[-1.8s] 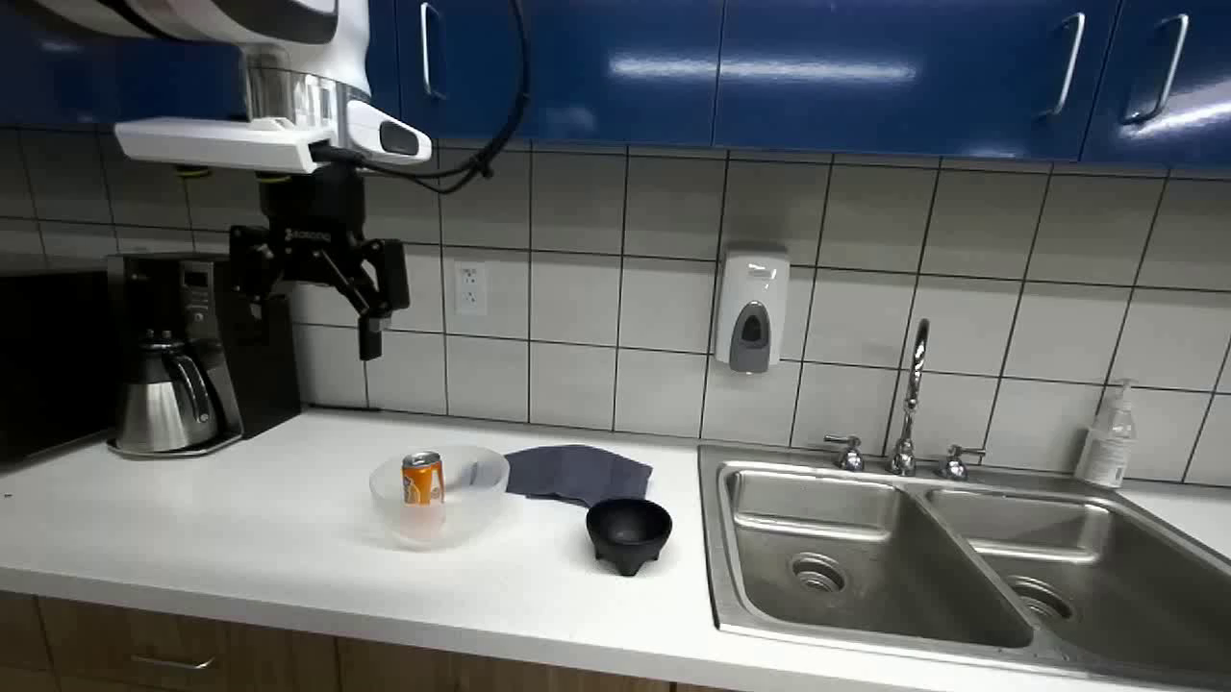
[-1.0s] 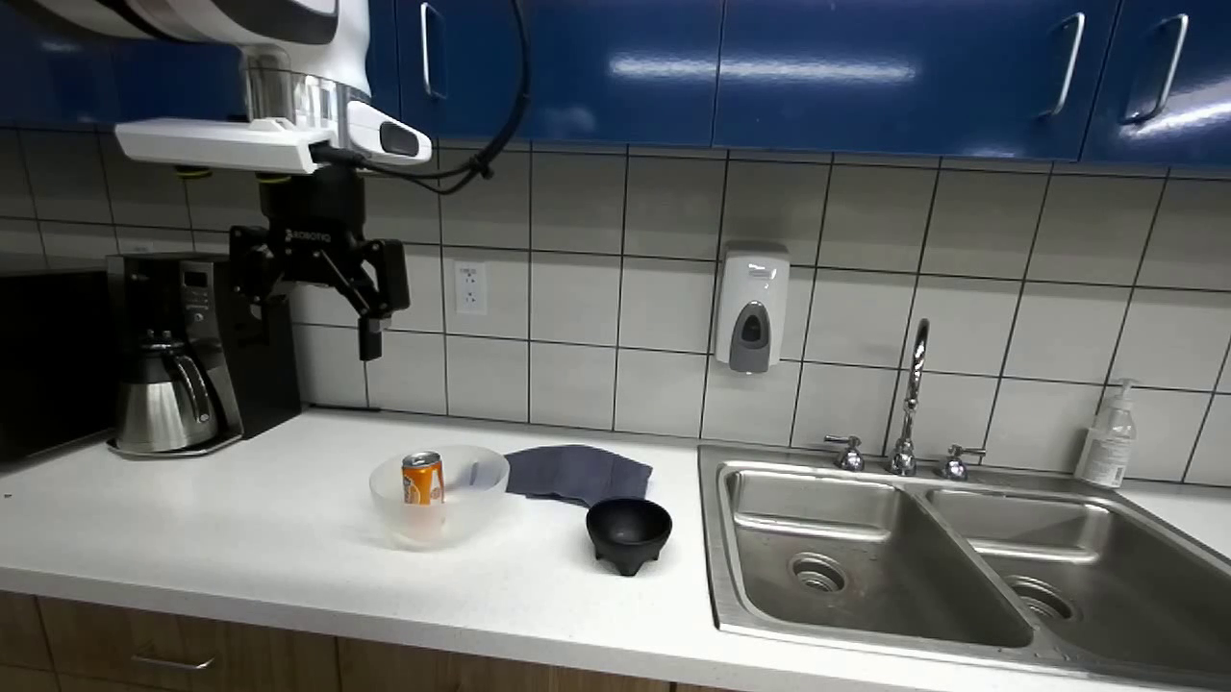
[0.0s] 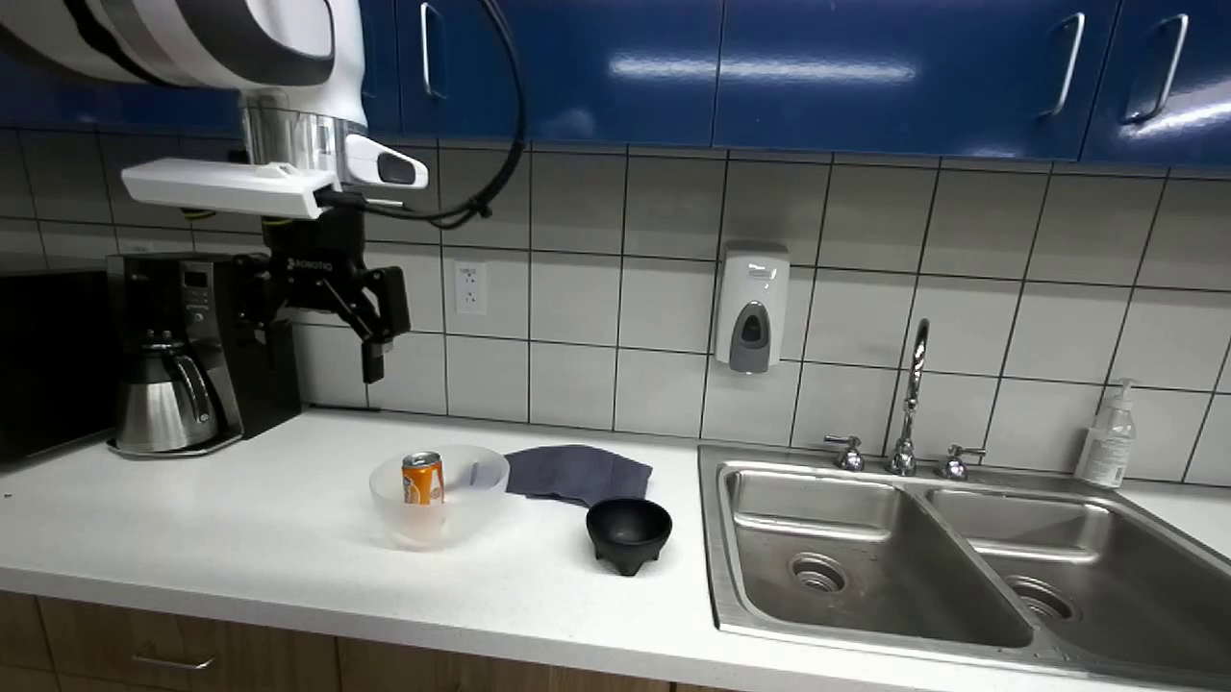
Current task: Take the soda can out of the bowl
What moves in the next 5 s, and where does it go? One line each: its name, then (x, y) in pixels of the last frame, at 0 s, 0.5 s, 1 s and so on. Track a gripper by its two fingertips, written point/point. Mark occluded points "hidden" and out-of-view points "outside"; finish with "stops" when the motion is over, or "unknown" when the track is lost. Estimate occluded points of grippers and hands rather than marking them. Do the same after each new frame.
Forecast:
gripper: (375, 379)/(286, 370) (394, 411)/(310, 402) (421, 452)/(341, 443) (433, 475)/(360, 466) (431, 484)/(363, 476) (447, 472)/(383, 464) (451, 471)/(390, 464) (451, 482)/(392, 476) (451, 490)/(393, 484) (449, 496)/(398, 491) (444, 498)/(405, 494)

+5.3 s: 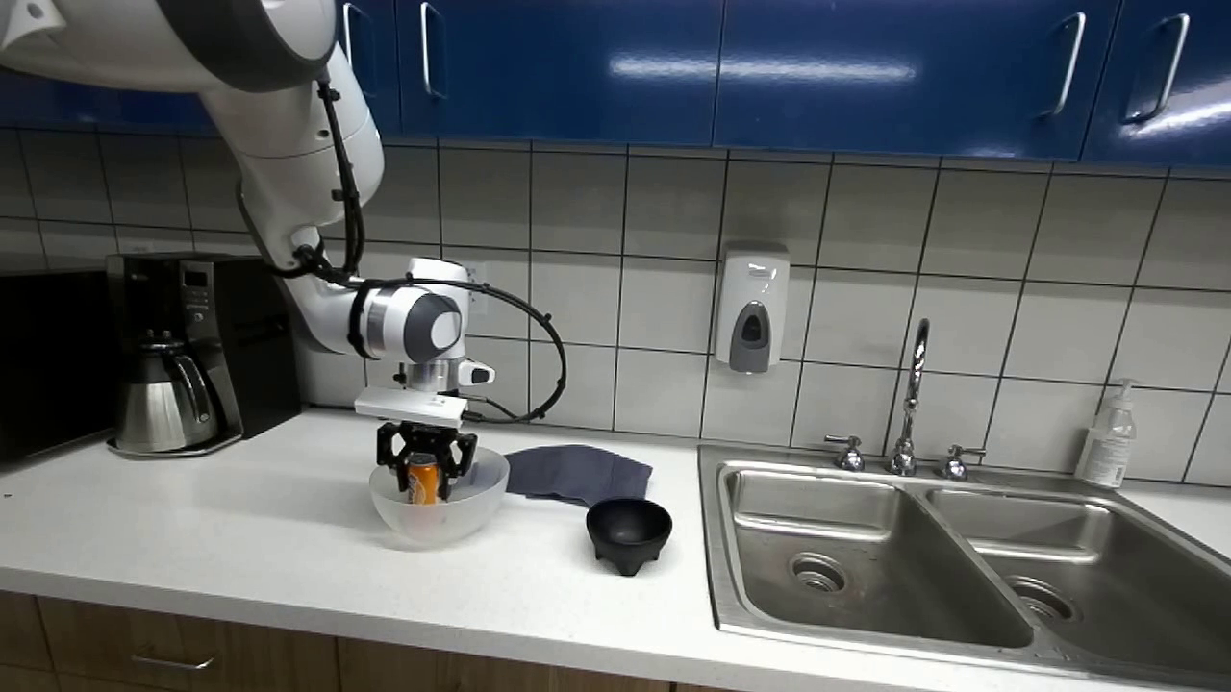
orange soda can: (425, 494) (432, 476) (435, 440) (414, 409) (373, 395) (337, 406) (315, 431) (301, 461) (296, 482) (304, 494) (303, 509)
gripper: (444, 497)/(406, 493) (450, 481)/(411, 478) (453, 446)/(415, 443) (438, 412)/(398, 409) (391, 398)/(350, 394) (354, 407)/(311, 403) (334, 436)/(290, 432) (321, 468)/(274, 464) (318, 488)/(270, 484) (325, 501)/(278, 495) (325, 516)/(277, 509)

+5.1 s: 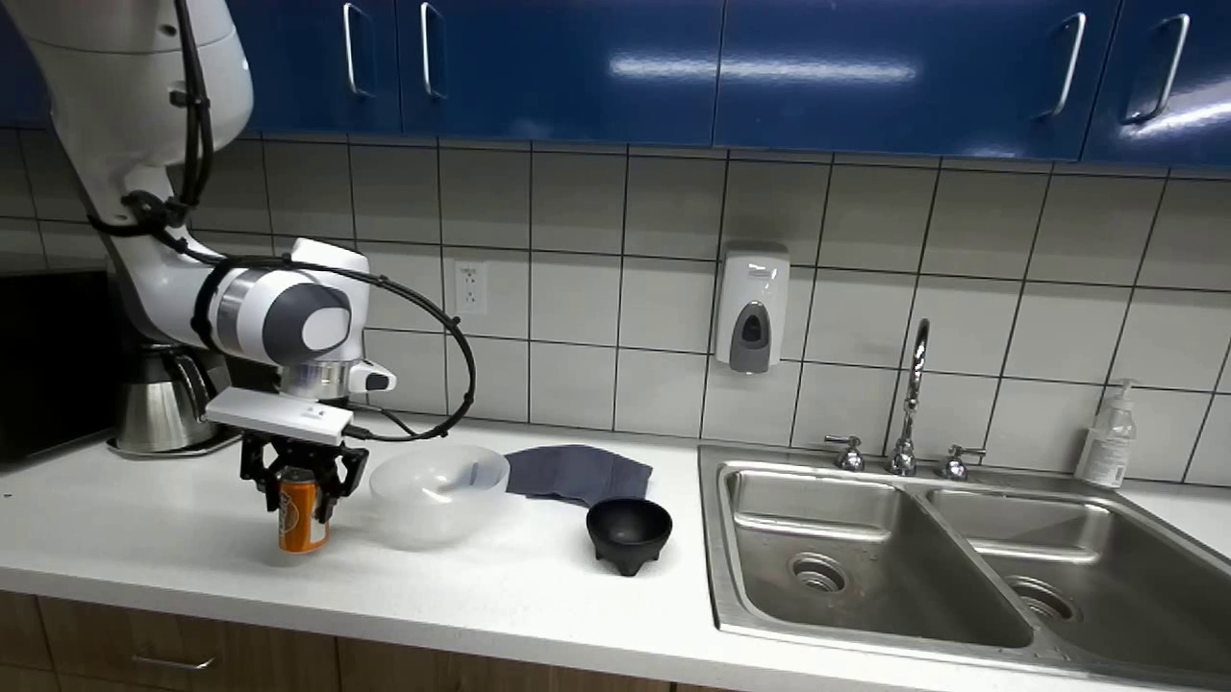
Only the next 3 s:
orange soda can: (302, 511) (290, 527) stops
gripper: (324, 518)/(276, 512) (313, 530)/(263, 524) (308, 542)/(256, 536) (319, 538)/(246, 529) (320, 515)/(246, 506) (325, 467)/(252, 459) (303, 407)/(225, 399)

